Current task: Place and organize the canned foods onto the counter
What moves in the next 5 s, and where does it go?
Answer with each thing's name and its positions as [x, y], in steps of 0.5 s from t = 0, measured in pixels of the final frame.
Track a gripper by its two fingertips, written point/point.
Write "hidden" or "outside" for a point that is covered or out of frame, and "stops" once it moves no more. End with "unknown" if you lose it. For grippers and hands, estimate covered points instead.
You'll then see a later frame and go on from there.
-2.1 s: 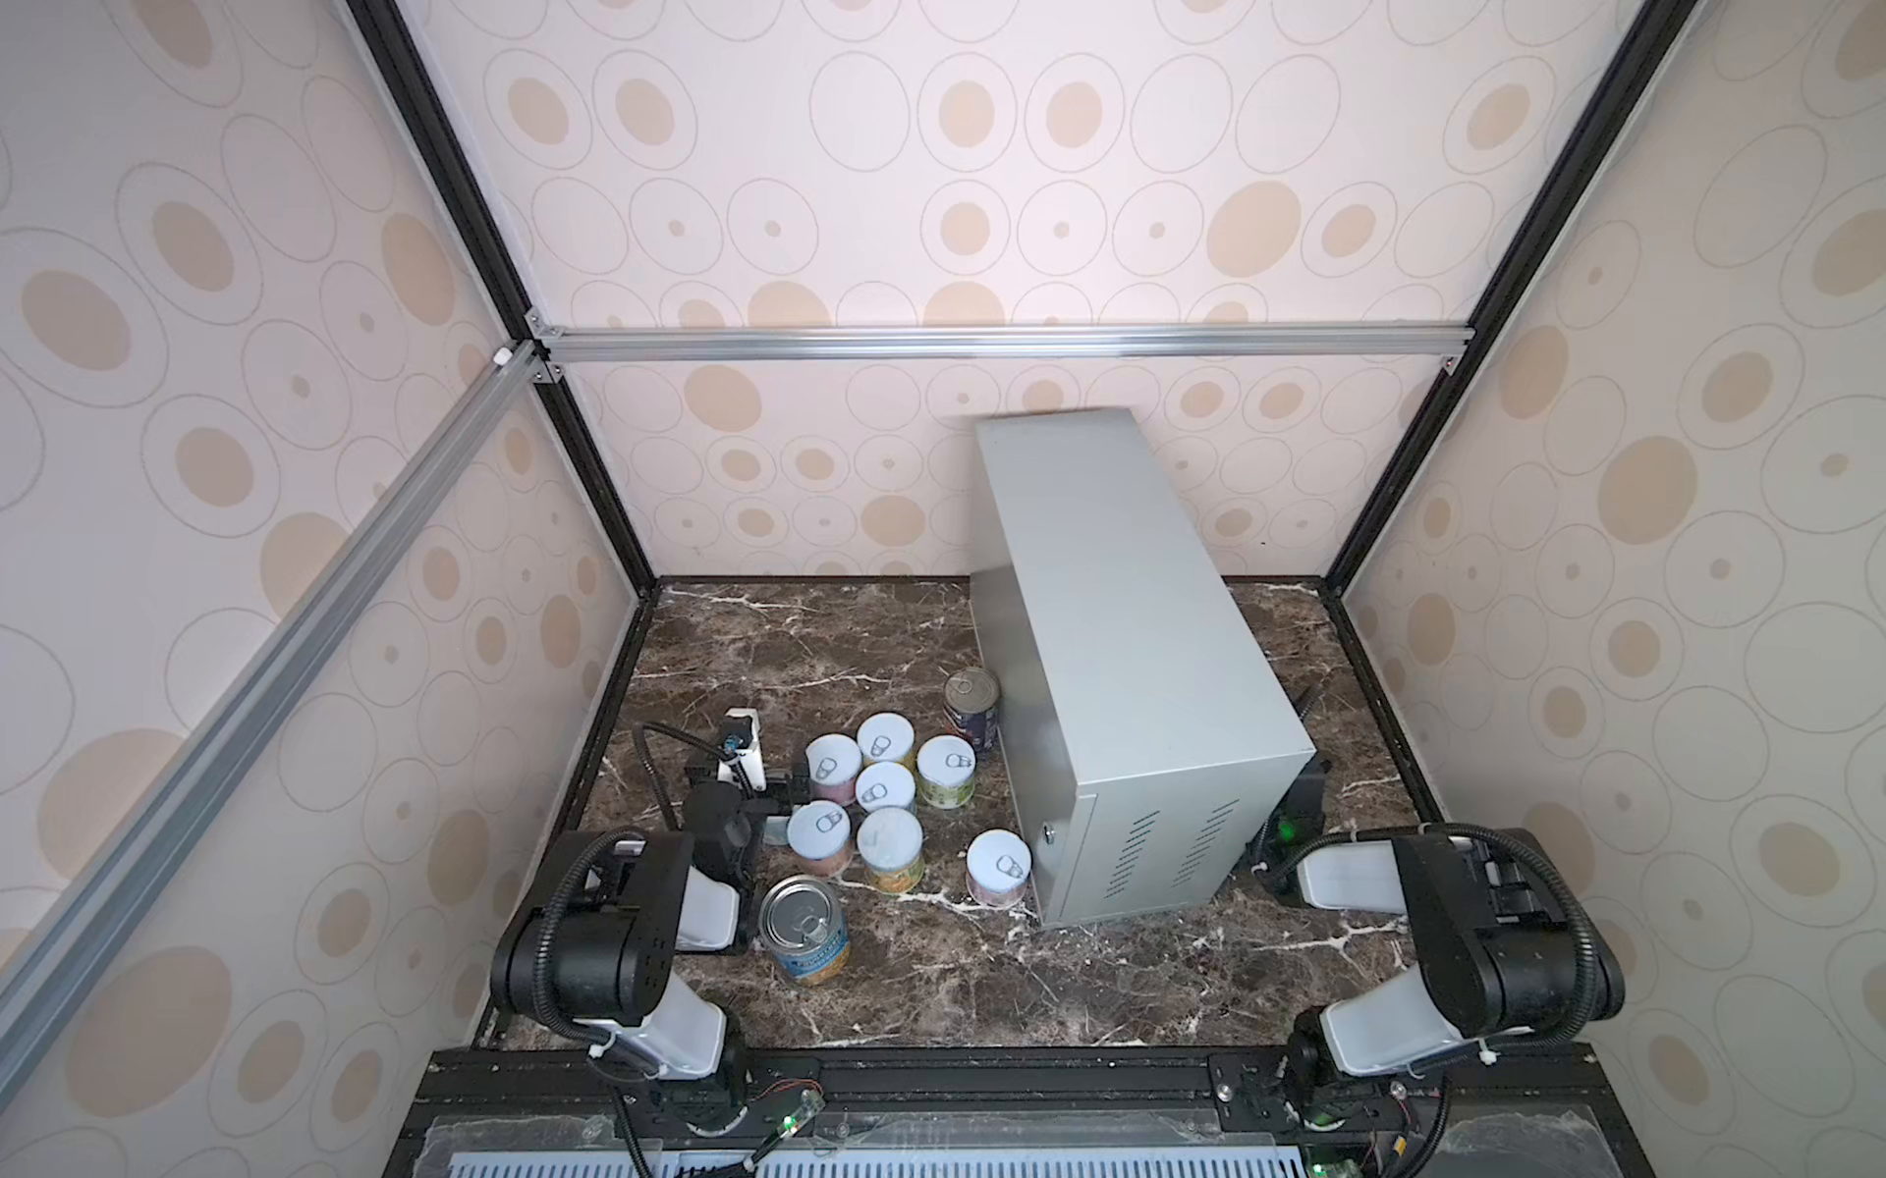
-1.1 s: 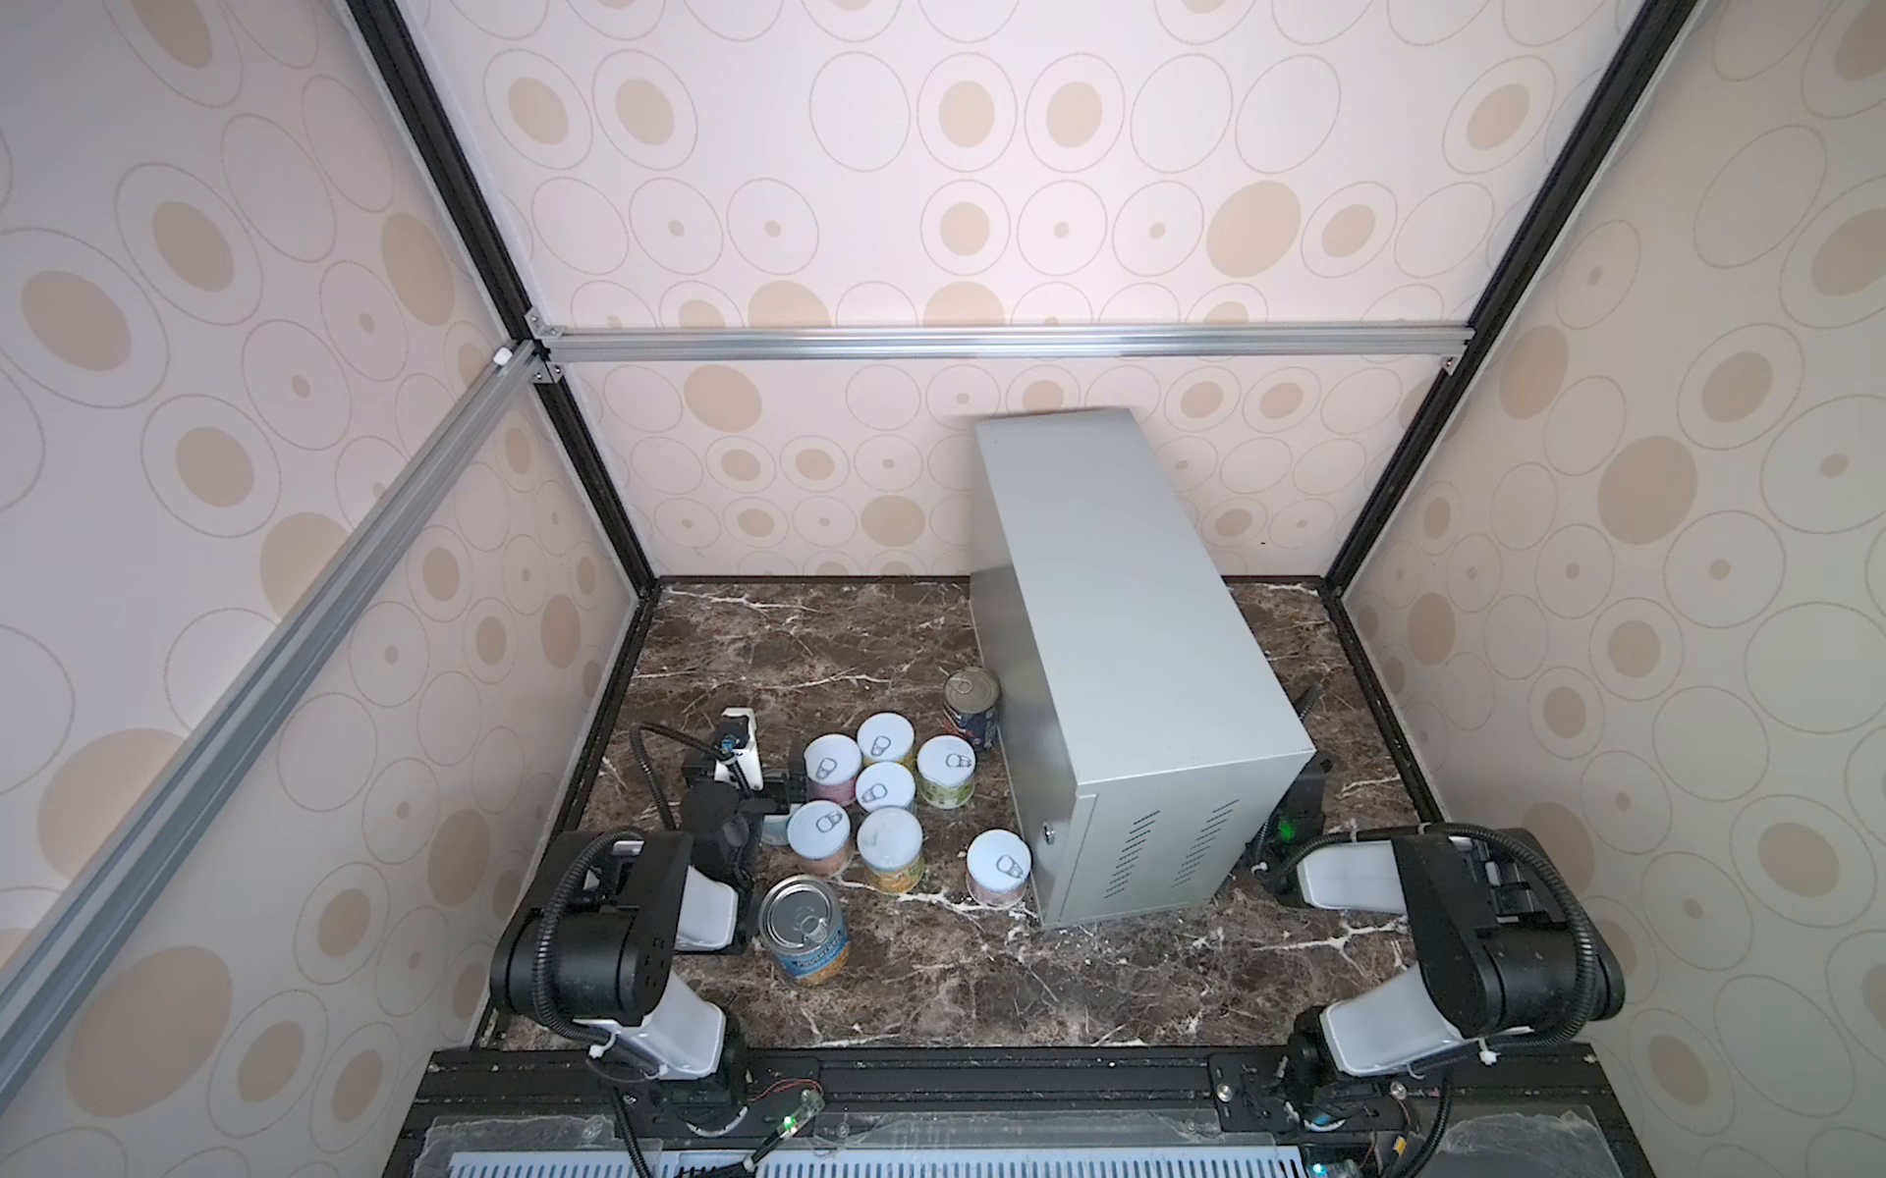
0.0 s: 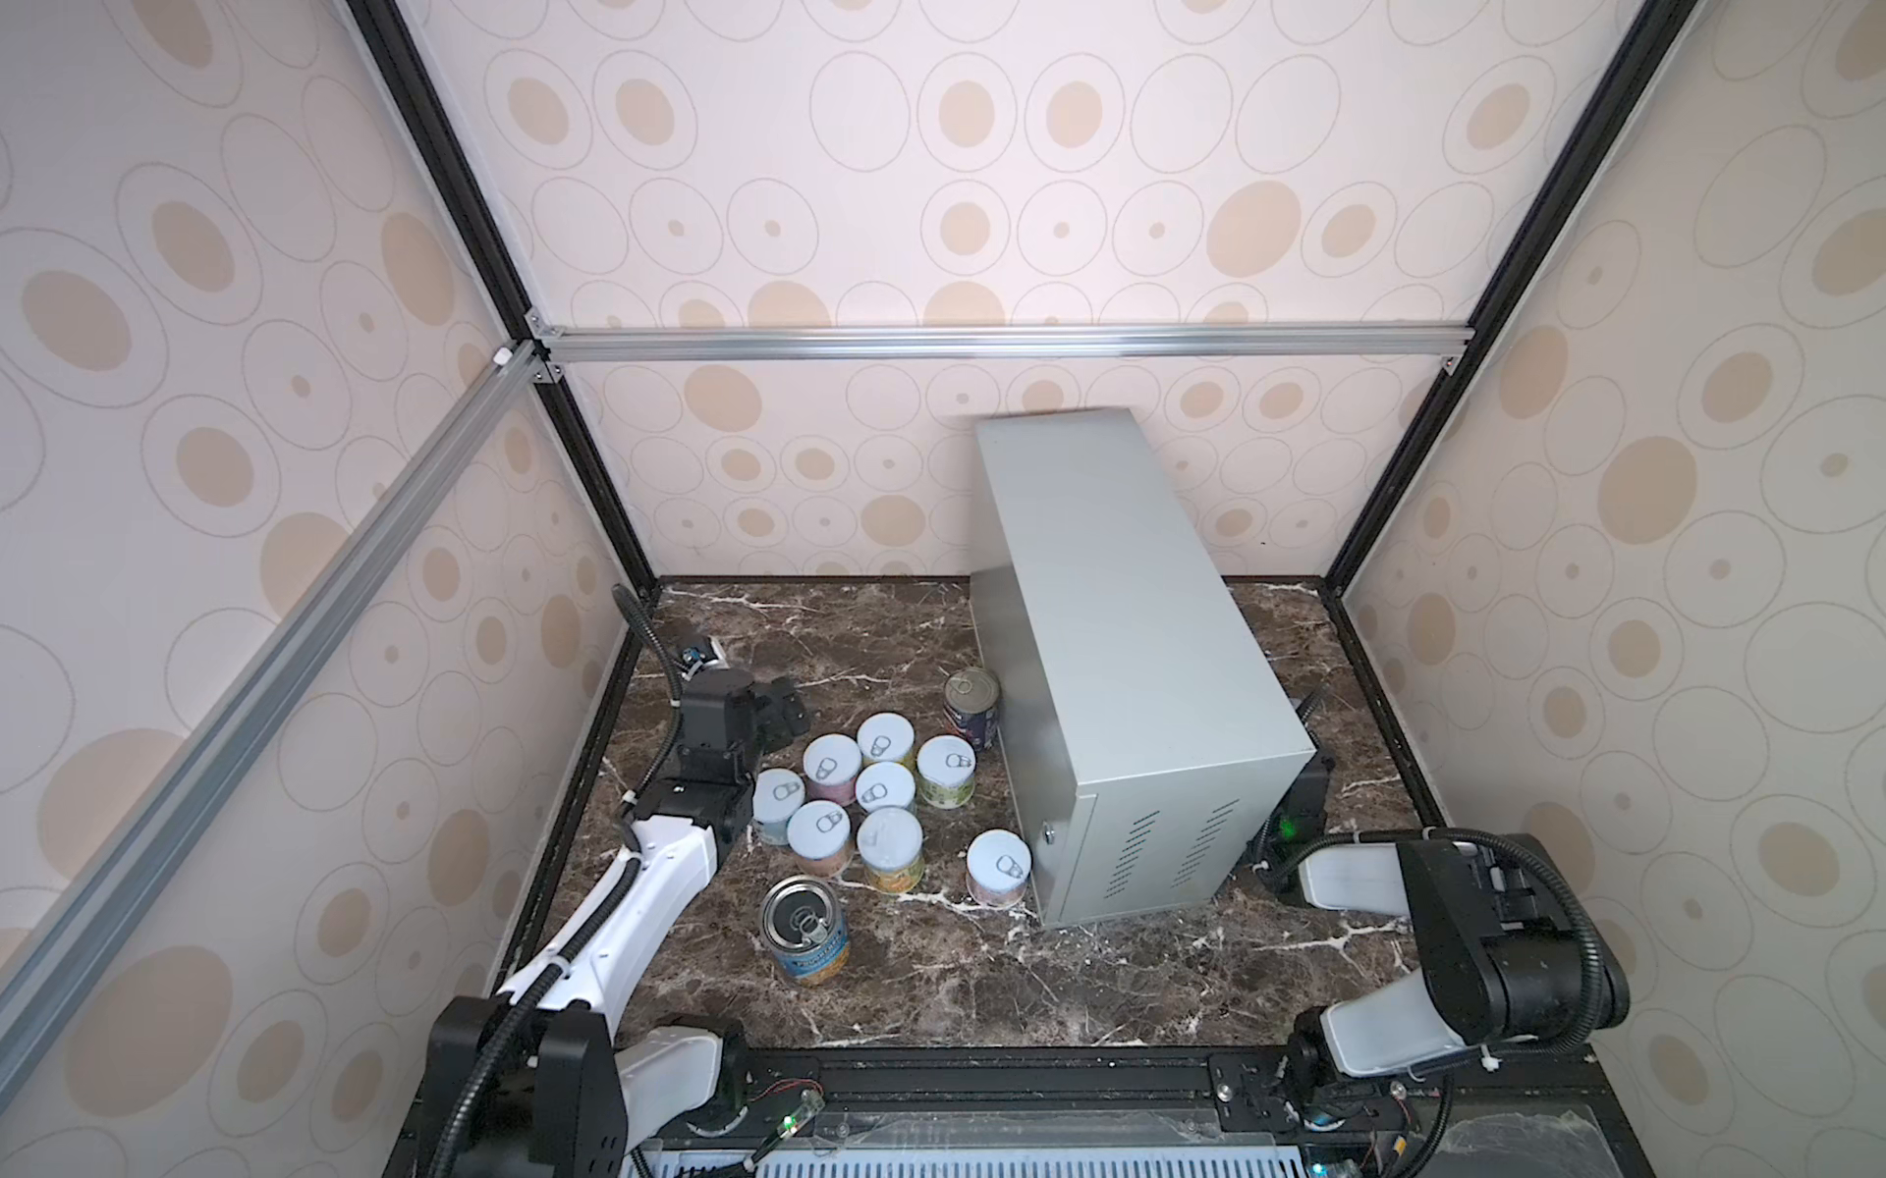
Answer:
blue-labeled soup can: [805, 931] [805, 931] [805, 931] [807, 939] [813, 948] [826, 951] [855, 939] hidden [970, 707] [975, 713] [985, 723]
robot's left gripper: [715, 713]/[788, 683] [710, 776]/[785, 746] [795, 821]/[872, 809] [782, 879]/[865, 865] [767, 922]/[854, 912] [775, 945]/[850, 934] [830, 896]/[904, 906] [906, 769]/[976, 814] [920, 673]/[987, 728] [927, 623]/[992, 688] [936, 636]/[995, 708]
robot's right gripper: [1224, 737]/[1298, 748] [1295, 655]/[1381, 677] [1314, 650]/[1408, 674] [1316, 675]/[1412, 699] [1313, 684]/[1409, 707] [1317, 686]/[1415, 708] [1335, 666]/[1440, 686] [1297, 631]/[1393, 626] [1135, 685]/[1182, 613] [1004, 759]/[1032, 659] [955, 733]/[995, 633]

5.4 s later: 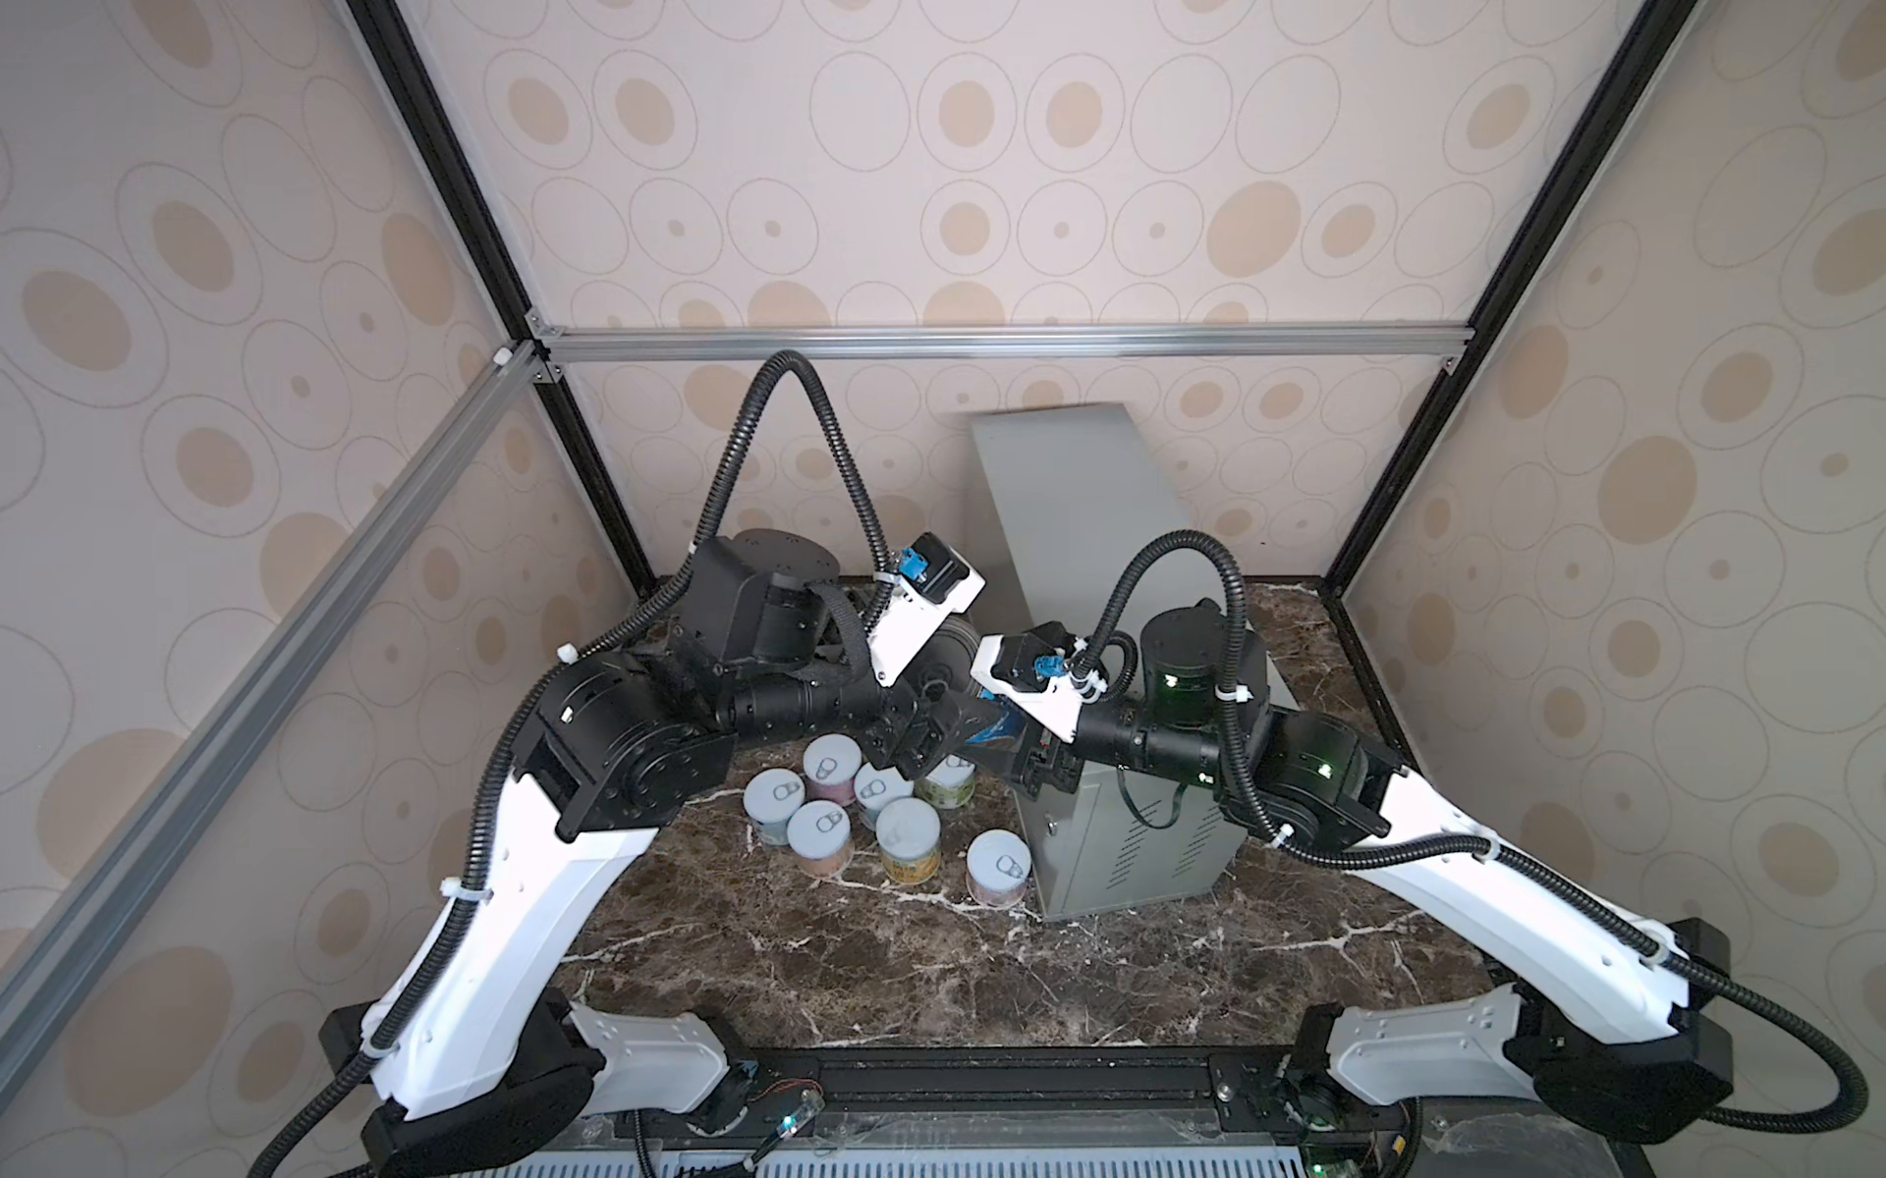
blue-labeled soup can: [993, 730] [1036, 651] [1079, 572] [1129, 509] [1125, 463] [1113, 423] stops
robot's left gripper: [938, 636]/[997, 710] [935, 628]/[995, 702] [843, 549]/[940, 631] [813, 572]/[914, 642] [827, 604]/[923, 669] [871, 641]/[957, 700] [873, 649]/[958, 707] [873, 657]/[957, 714] [866, 661]/[951, 717] [890, 665]/[971, 717] [884, 655]/[965, 687]
robot's right gripper: [946, 727]/[980, 640] [943, 716]/[980, 628] [989, 658]/[1041, 593] [1108, 530]/[1174, 504] [1102, 482]/[1162, 464] [1092, 439]/[1150, 424] [1090, 441]/[1146, 427] [1089, 435]/[1145, 422] [1085, 422]/[1142, 410] [1090, 411]/[1158, 397] [1170, 447]/[1249, 437]

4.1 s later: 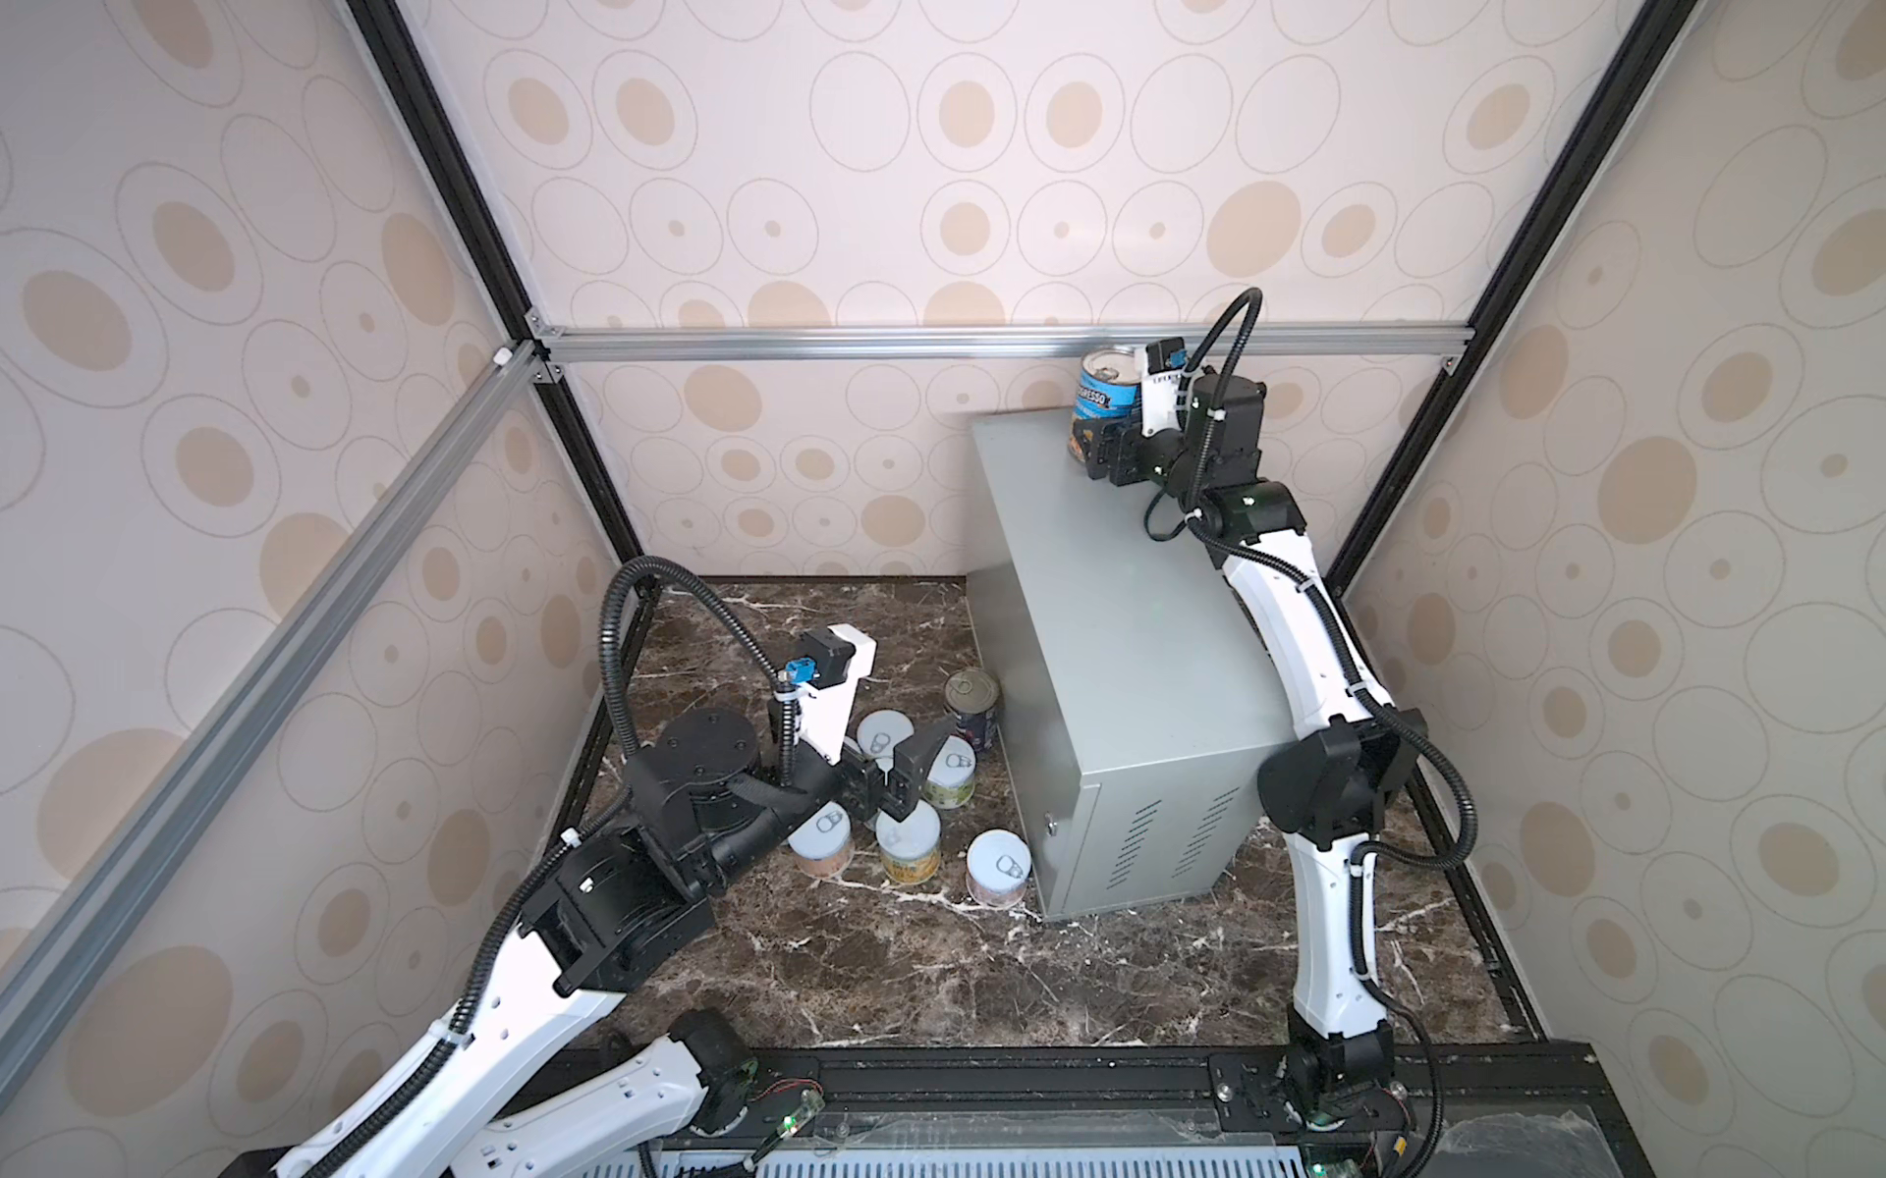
dark navy and red can: [972, 707] [972, 707] [972, 707] [972, 707] [972, 707] [972, 707] [972, 704] [968, 700] [961, 698] [946, 677] [937, 601]
robot's left gripper: [868, 662]/[952, 718] [894, 664]/[976, 715] [880, 658]/[959, 683] [895, 686]/[964, 700] [908, 686]/[971, 703] [927, 690]/[984, 714] [934, 686]/[989, 712] [948, 677]/[990, 701] [945, 677]/[984, 700] [925, 658]/[967, 681] [915, 574]/[962, 601]
robot's right gripper: [1085, 422]/[1142, 410] [1104, 402]/[1176, 387] [1177, 504]/[1253, 494] [1230, 645]/[1309, 626] [1224, 666]/[1301, 648] [1216, 664]/[1291, 644] [1216, 662]/[1290, 639] [1211, 659]/[1283, 634] [1196, 661]/[1263, 632] [1187, 661]/[1250, 628] [1183, 656]/[1244, 626]

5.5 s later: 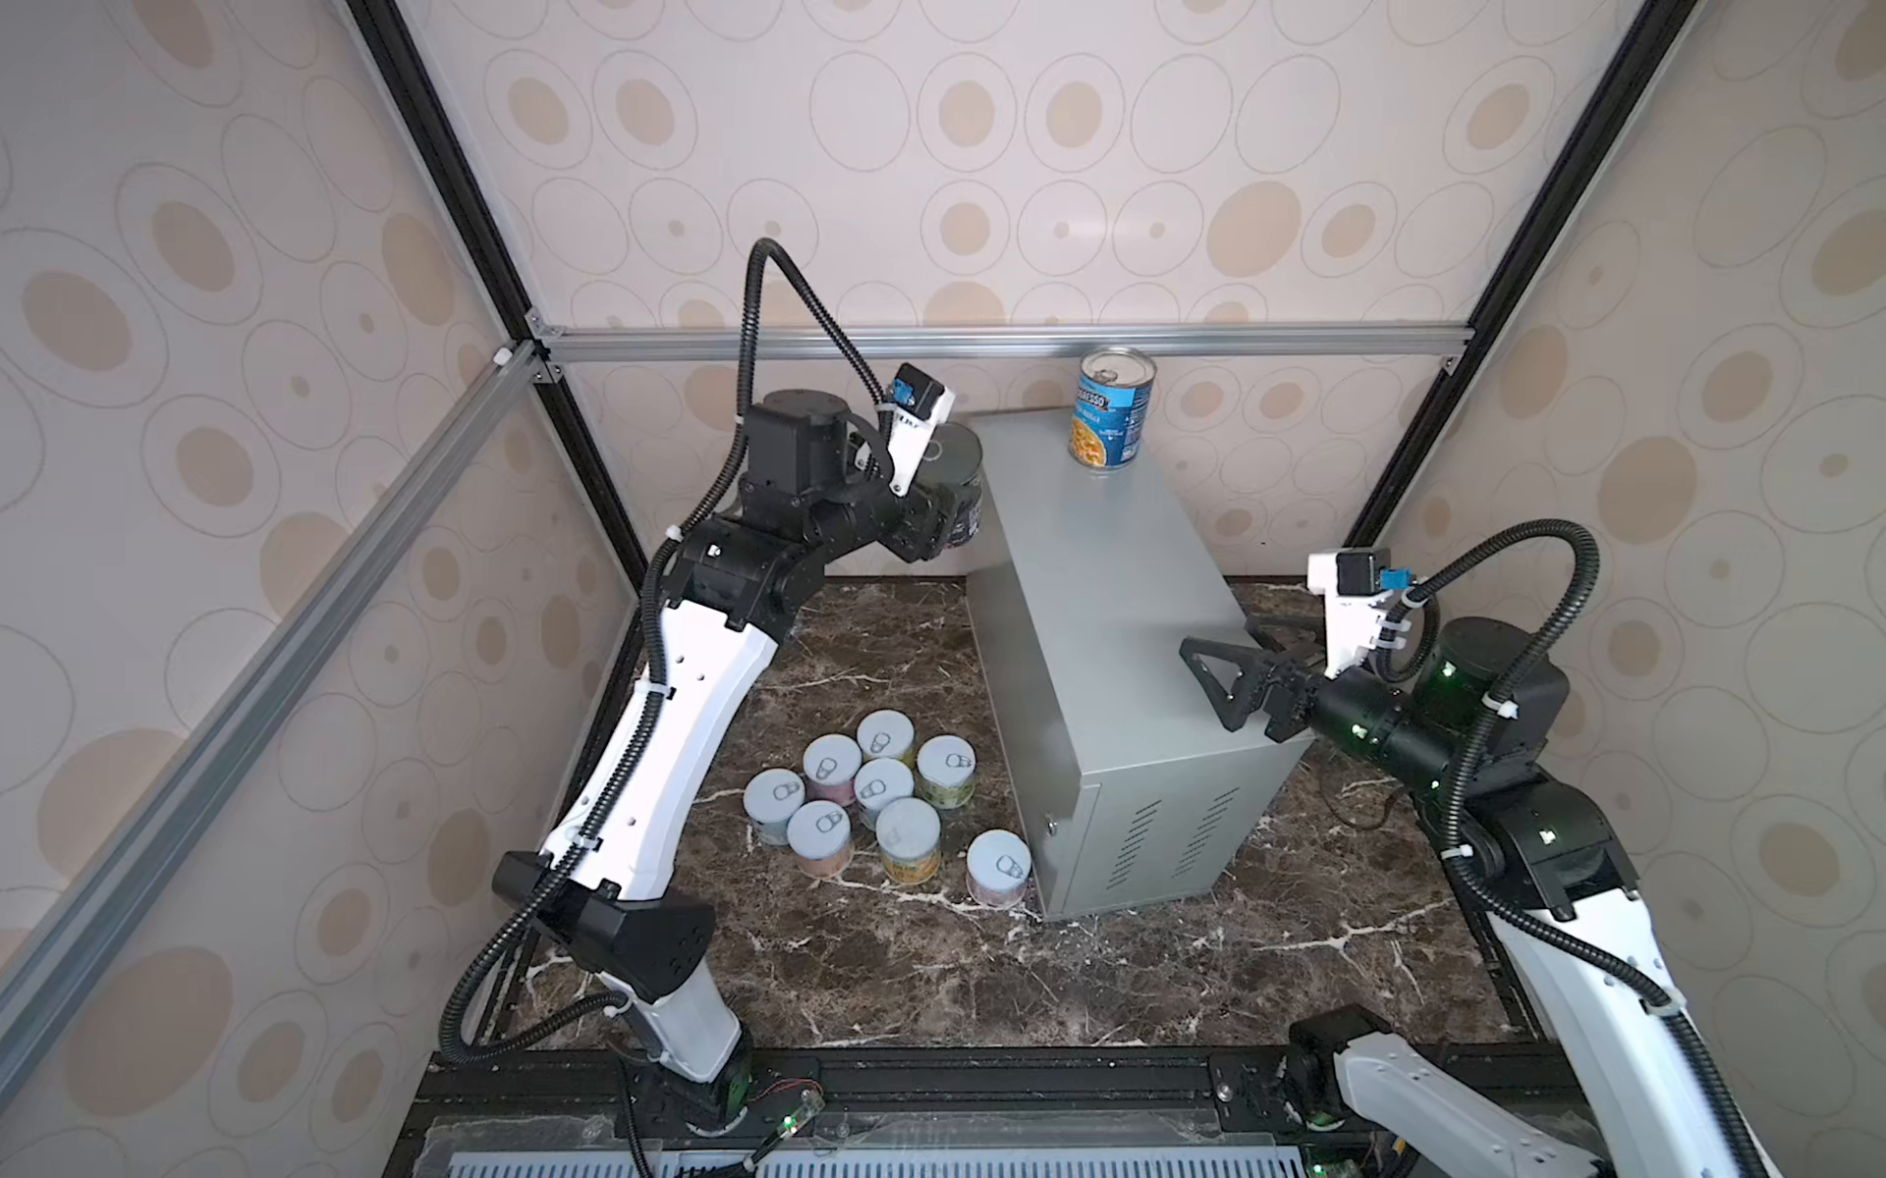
dark navy and red can: [946, 483] [990, 492] [1014, 497] [1039, 502] [1058, 505] [1061, 498] [1057, 484] [1028, 449] [1025, 431] stops
robot's left gripper: [919, 455]/[972, 492] [969, 460]/[1015, 492] [1005, 475]/[1049, 505] [1033, 474]/[1075, 503] [1041, 454]/[1098, 498] [1048, 478]/[1092, 511] [1041, 451]/[1084, 481] [1006, 418]/[1047, 444] [1006, 402]/[1046, 429] [1006, 395]/[1046, 422] [988, 407]/[1037, 442]
robot's right gripper: [1183, 640]/[1247, 616] [1181, 620]/[1246, 601] [1164, 612]/[1229, 599] [1148, 598]/[1212, 588] [1149, 594]/[1213, 584] [1159, 599]/[1224, 587] [1172, 614]/[1238, 600] [1172, 628]/[1238, 612] [1164, 645]/[1228, 623] [1162, 650]/[1225, 627] [1153, 657]/[1216, 629]

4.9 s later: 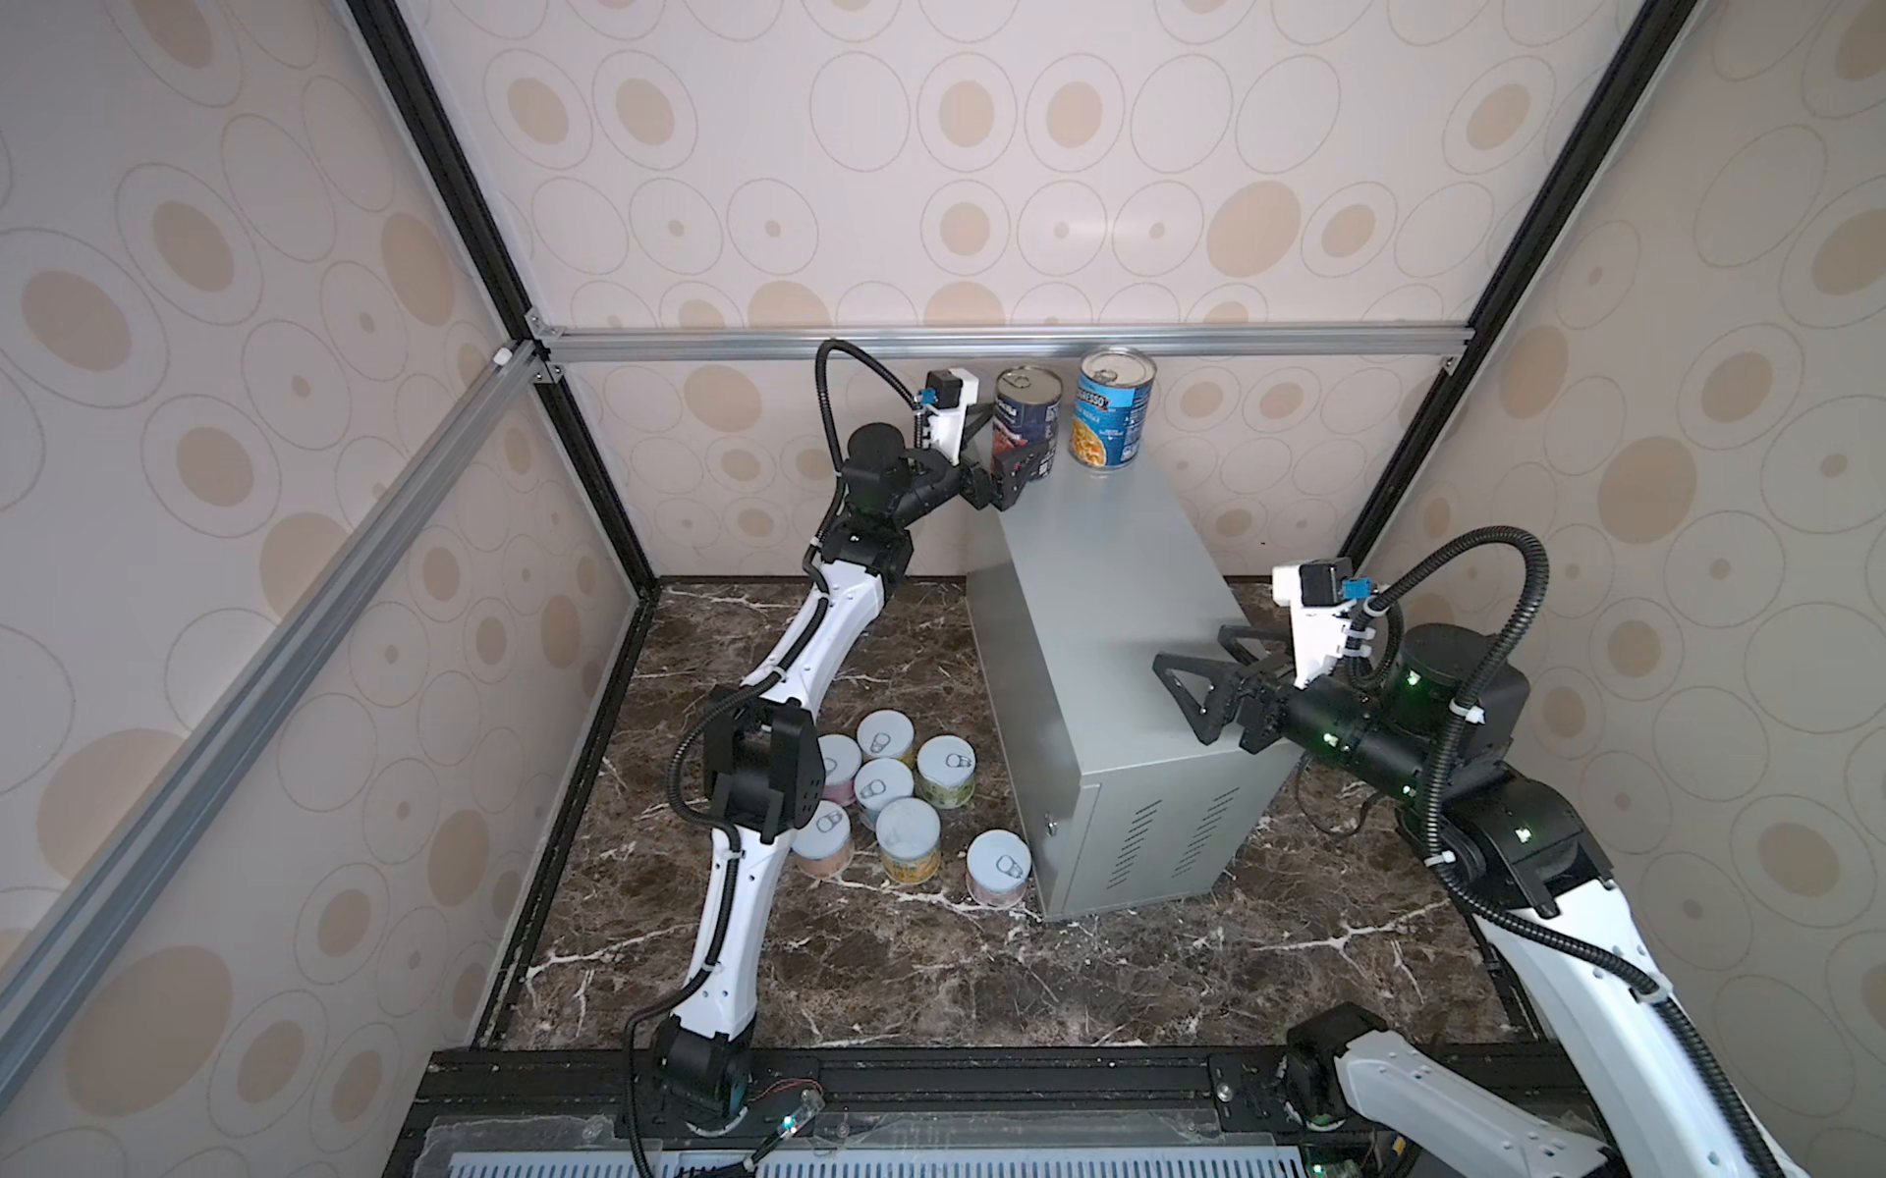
yellow can with white lid: [908, 842] [908, 842] [908, 842] [908, 842] [908, 842] [908, 842] [907, 842] [902, 839] hidden [932, 648] [1153, 496]
robot's left gripper: [991, 404]/[1041, 440] [949, 414]/[1001, 451] [819, 472]/[902, 492] [696, 658]/[788, 656] [674, 710]/[758, 694] [696, 705]/[775, 690] [706, 700]/[783, 685] [720, 696]/[795, 683] [714, 665]/[790, 653] [751, 648]/[820, 646] [841, 627]/[899, 658]
robot's right gripper: [1156, 655]/[1219, 628] [1141, 666]/[1203, 633] [1012, 723]/[1074, 657] [846, 840]/[904, 766] [829, 834]/[899, 789] [859, 827]/[930, 797] [866, 842]/[924, 815] [866, 842]/[915, 809] [830, 784]/[884, 741] [906, 643]/[969, 592] [1141, 476]/[1216, 454]

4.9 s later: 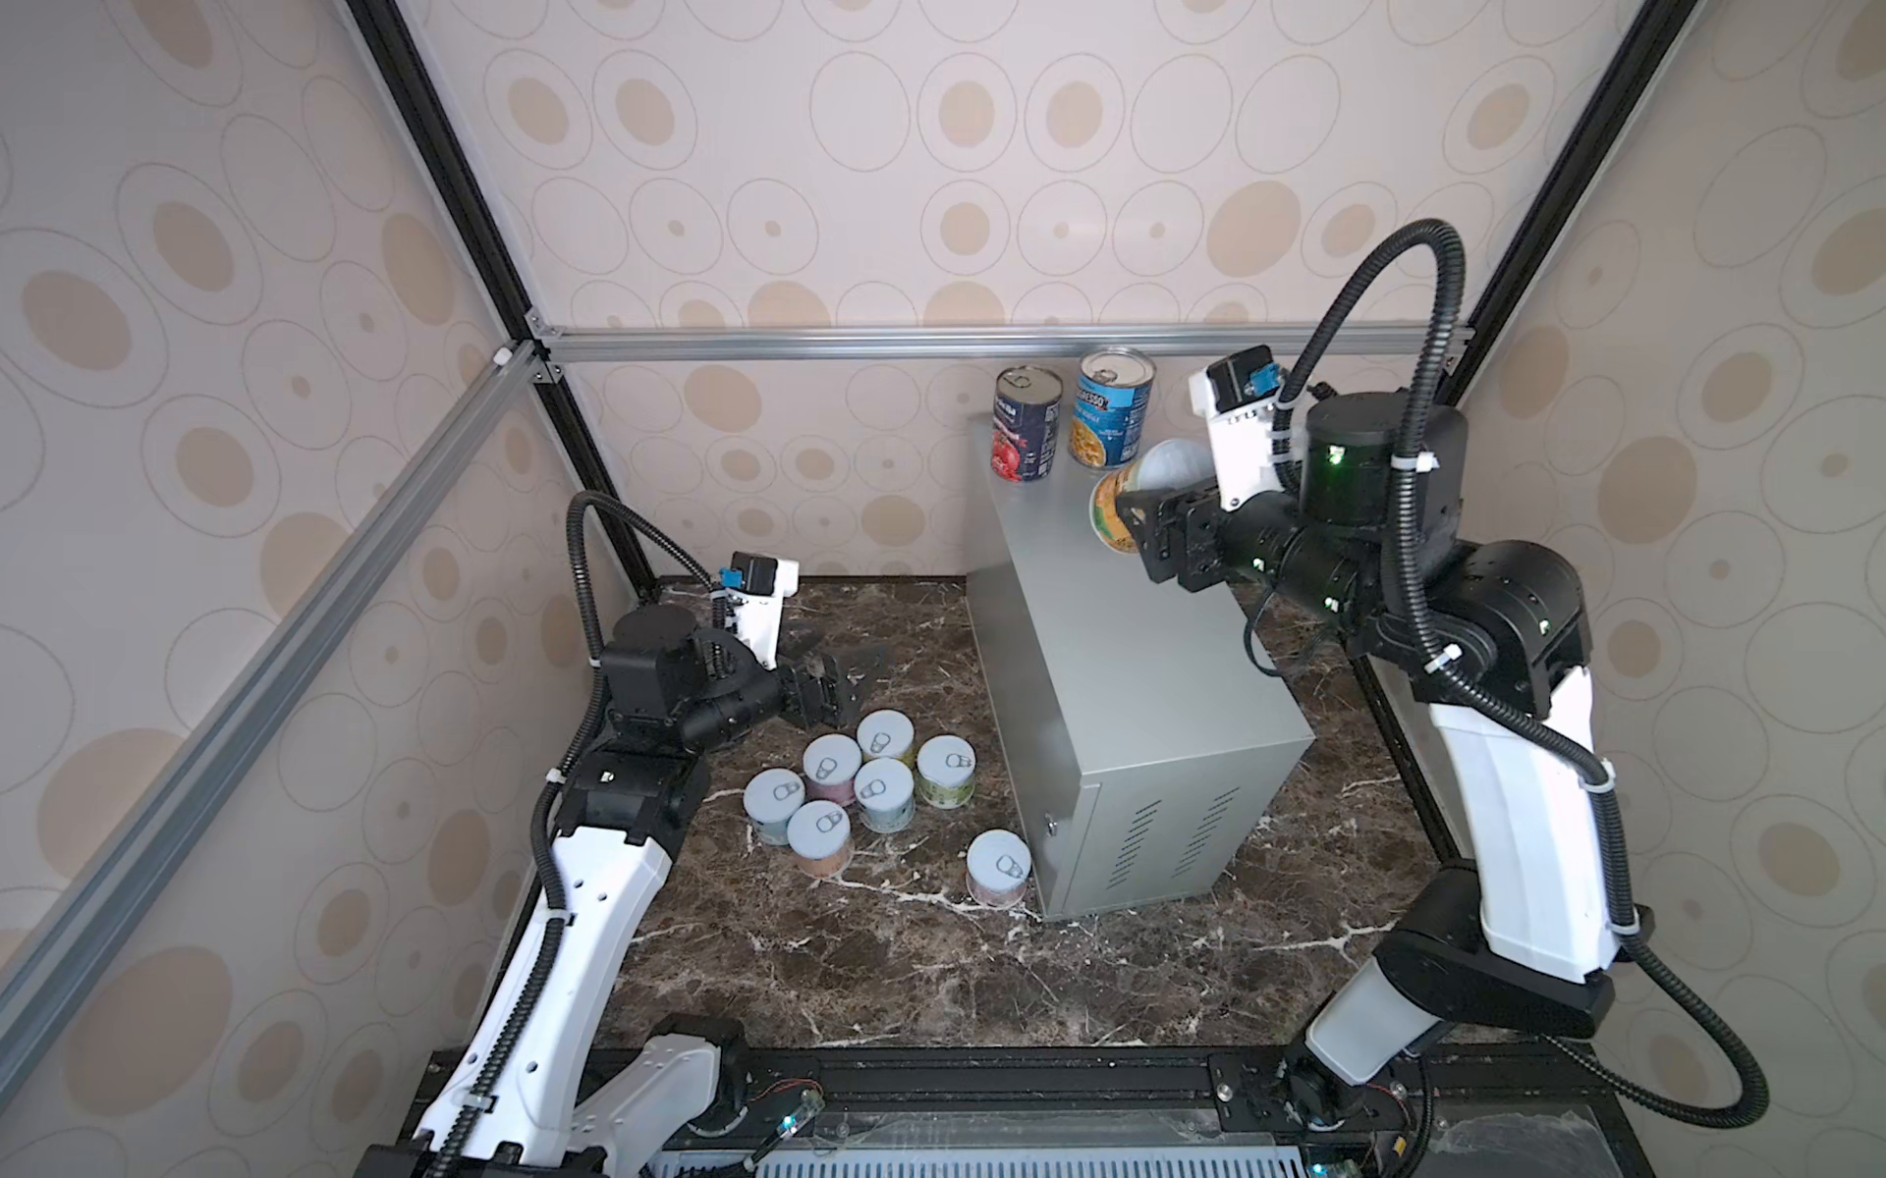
yellow can with white lid: [1149, 498] [1167, 489] [1157, 506] [1171, 545] [1177, 562] [1174, 562] [1171, 562] [1163, 540] [1152, 503] [1140, 465] [1140, 465]
robot's left gripper: [828, 626]/[889, 651] [910, 645]/[953, 708] [927, 647]/[968, 714] [934, 635]/[975, 701] [935, 636]/[976, 701] [930, 639]/[973, 704] stops
robot's right gripper: [1124, 495]/[1200, 468] [1149, 471]/[1213, 464] [1134, 486]/[1194, 480] [1158, 535]/[1222, 516] [1143, 559]/[1206, 533] [1134, 552]/[1199, 527] [1140, 554]/[1227, 526] [1133, 573]/[1207, 554] [1138, 516]/[1199, 507] [1114, 472]/[1171, 464] [1113, 473]/[1170, 464]

